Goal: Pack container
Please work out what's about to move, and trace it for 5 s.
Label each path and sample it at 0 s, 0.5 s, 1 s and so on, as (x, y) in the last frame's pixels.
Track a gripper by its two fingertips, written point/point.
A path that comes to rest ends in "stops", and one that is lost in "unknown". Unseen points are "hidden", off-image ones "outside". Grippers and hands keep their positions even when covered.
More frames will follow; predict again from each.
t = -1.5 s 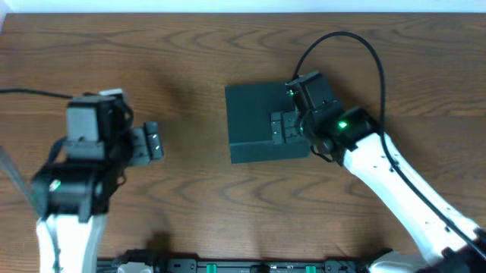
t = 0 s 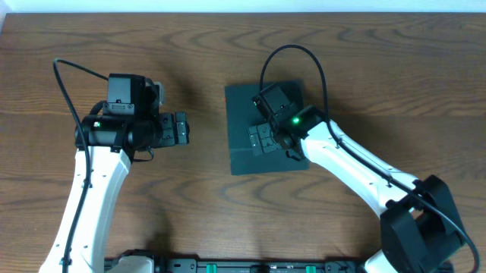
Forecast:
robot's left gripper: (151, 133)/(187, 129) (185, 155)/(221, 166) (192, 180)/(226, 190) (190, 174)/(223, 179) (210, 166)/(242, 178) (211, 157)/(243, 169) (206, 146)/(238, 157) (199, 147)/(235, 158) (170, 152)/(210, 168) (143, 175)/(187, 188) (135, 188)/(178, 203)
robot's right gripper: (257, 141)/(291, 132) (256, 139)/(291, 130) (255, 137)/(290, 129) (255, 137)/(290, 128) (255, 137)/(289, 129) (257, 135)/(292, 128) (260, 130)/(296, 123) (265, 124)/(303, 117) (308, 144)/(354, 135) (339, 178)/(386, 170) (343, 194)/(387, 189)

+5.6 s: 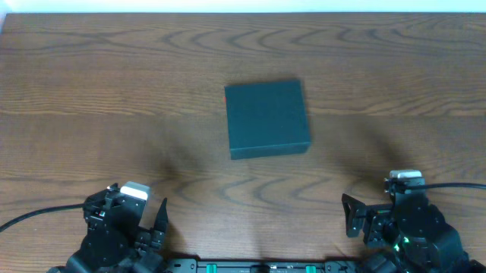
robot's left gripper: (118, 185)/(164, 199) (116, 185)/(162, 199) (107, 192)/(154, 192) (129, 186)/(169, 185) (137, 198)/(175, 196) stops
robot's right gripper: (343, 196)/(386, 193) (343, 196)/(386, 193) (343, 196)/(386, 193) (343, 196)/(386, 193) (343, 196)/(386, 193) (343, 196)/(386, 193) (357, 177)/(401, 182) (354, 195)/(394, 199) (356, 199)/(395, 204) stops

